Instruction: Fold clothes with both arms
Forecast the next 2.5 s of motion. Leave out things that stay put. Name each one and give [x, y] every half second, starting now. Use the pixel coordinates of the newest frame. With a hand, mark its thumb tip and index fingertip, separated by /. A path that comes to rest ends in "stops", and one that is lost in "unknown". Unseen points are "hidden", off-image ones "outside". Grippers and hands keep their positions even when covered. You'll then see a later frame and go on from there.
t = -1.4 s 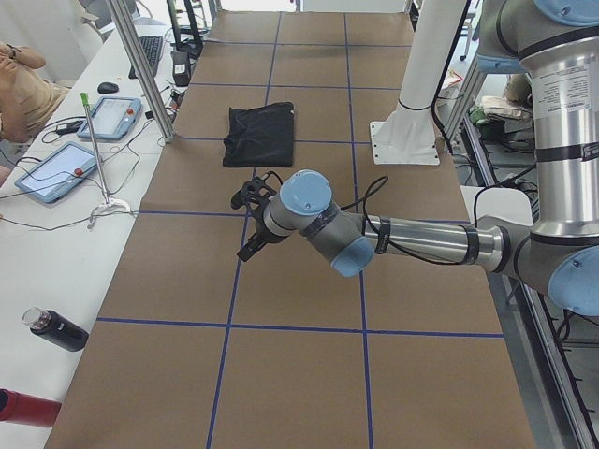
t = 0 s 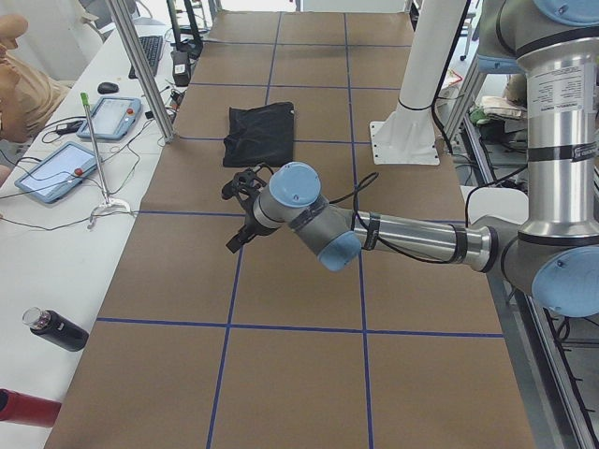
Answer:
human hand on the left: [13, 43]/[21, 33] [13, 44]/[19, 33] [16, 50]/[23, 42] [22, 59]/[29, 56] [25, 65]/[34, 65] outside
human hand on the right: outside outside outside outside [30, 67]/[27, 65] [36, 71]/[41, 75]

